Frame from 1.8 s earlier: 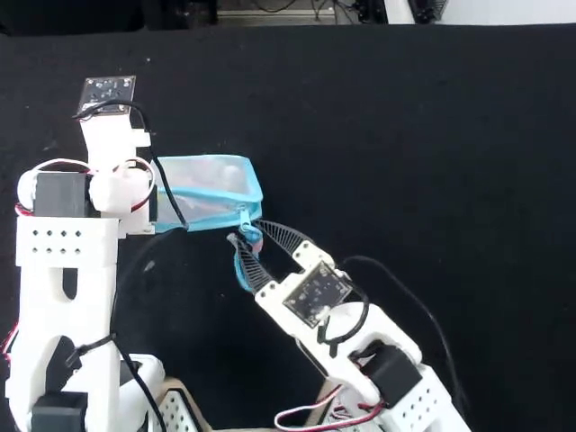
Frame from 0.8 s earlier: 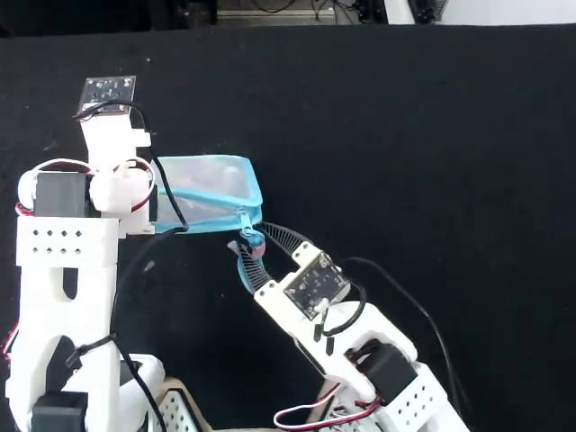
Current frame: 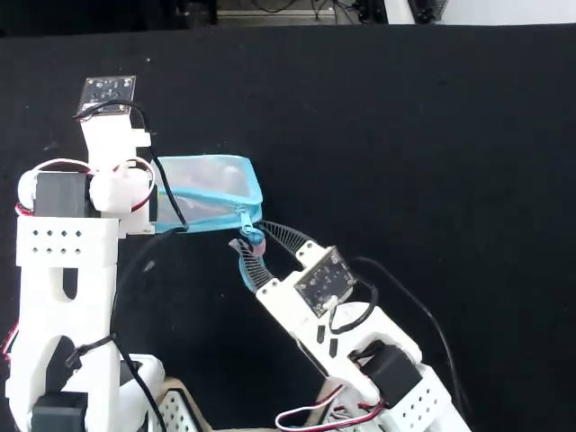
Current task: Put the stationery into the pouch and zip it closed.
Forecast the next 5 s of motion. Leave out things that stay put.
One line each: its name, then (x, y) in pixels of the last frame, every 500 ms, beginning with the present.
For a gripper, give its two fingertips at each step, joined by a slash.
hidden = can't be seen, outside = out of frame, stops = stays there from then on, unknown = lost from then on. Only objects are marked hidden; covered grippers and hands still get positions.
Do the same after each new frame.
clear pouch with blue zipper: (202, 193) (202, 193) (202, 193) (201, 190) (198, 180) (195, 174) (189, 178) (187, 172) (186, 159) (187, 160) (187, 166)
left gripper: (144, 203)/(151, 203) (144, 203)/(151, 203) (144, 203)/(151, 203) (142, 199)/(152, 199) (130, 182)/(156, 179) (112, 170)/(153, 164) (91, 180)/(141, 177) (142, 190)/(190, 197) (124, 160)/(163, 156) (121, 165)/(161, 160) (117, 169)/(157, 165)
right gripper: (237, 239)/(256, 220) (237, 239)/(258, 221) (245, 236)/(261, 221) (261, 216)/(268, 207) (254, 191)/(262, 182) (246, 164)/(255, 155) (235, 139)/(244, 131) (233, 149)/(241, 141) (218, 194)/(227, 183) (221, 215)/(247, 187) (238, 191)/(265, 166)

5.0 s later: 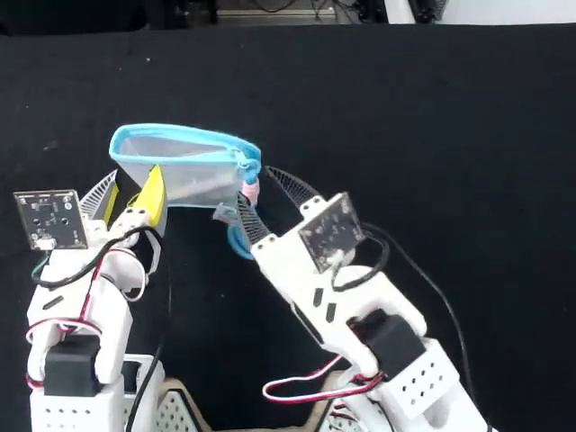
clear pouch with blue zipper: (187, 166) (197, 168) (206, 170) (216, 173) (208, 179) (198, 188) (190, 196) (188, 186) (188, 179) stops
left gripper: (117, 169)/(157, 165) (118, 171)/(159, 165) (119, 172)/(160, 165) (121, 174)/(161, 166) (162, 194)/(200, 195) (199, 218)/(235, 229) (212, 229)/(255, 248) (184, 220)/(236, 232) (173, 224)/(228, 235) (185, 239)/(242, 261) (181, 203)/(235, 213)
right gripper: (238, 191)/(265, 166) (242, 187)/(264, 166) (247, 182)/(263, 165) (251, 178)/(262, 165) (244, 181)/(257, 167) (244, 190)/(256, 176) (239, 195)/(249, 183) (234, 194)/(243, 184) stops

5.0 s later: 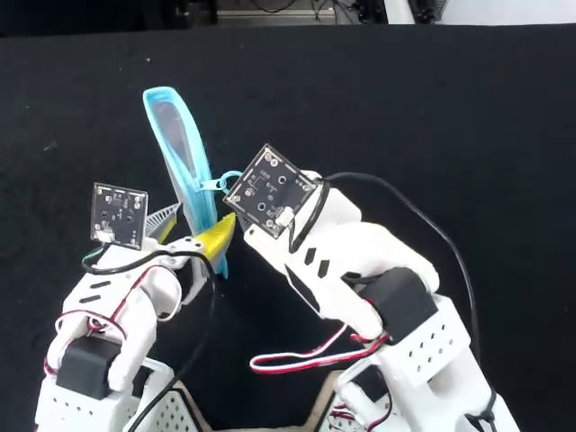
clear pouch with blue zipper: (187, 178) (193, 165) (203, 176) (210, 179) (214, 181) (217, 182) (217, 182) (216, 182) (209, 183) (175, 161) (156, 145)
left gripper: (181, 203)/(235, 213) (175, 203)/(191, 207) (186, 212)/(201, 215) (193, 213)/(206, 218) (195, 214)/(208, 219) (196, 215)/(209, 220) (197, 215)/(210, 220) (195, 217)/(208, 221) (193, 218)/(206, 222) (161, 195)/(174, 197) (143, 163)/(156, 164)
right gripper: (232, 194)/(241, 184) (231, 195)/(240, 185) (234, 175)/(244, 163) (247, 146)/(257, 133) (268, 124)/(278, 113) (284, 105)/(294, 96) (284, 97)/(294, 89) (289, 103)/(301, 95) (267, 125)/(293, 109) (294, 188)/(319, 175) (319, 237)/(338, 229)

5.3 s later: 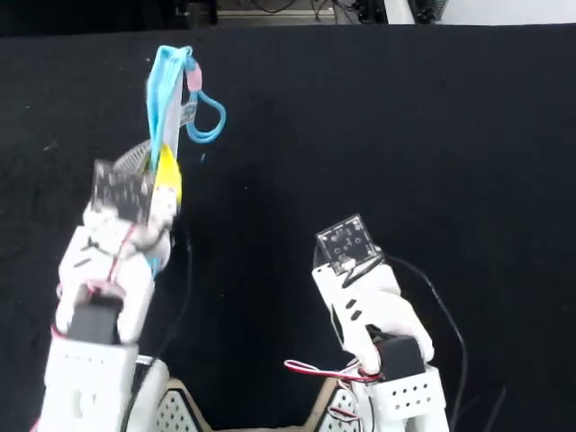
clear pouch with blue zipper: (163, 147) (164, 138) (246, 167) (262, 209) stops
left gripper: (153, 139)/(165, 143) (167, 88)/(178, 89) (228, 138)/(252, 143) (179, 155)/(216, 159) (134, 211)/(158, 214) (133, 256)/(151, 260) (138, 275)/(153, 279) (141, 282)/(155, 285) stops
right gripper: (318, 245)/(332, 239) (318, 245)/(332, 239) (318, 245)/(332, 239) (318, 245)/(332, 239) (320, 248)/(334, 242) (339, 262)/(352, 256) (367, 274)/(380, 270) (373, 274)/(385, 271) stops

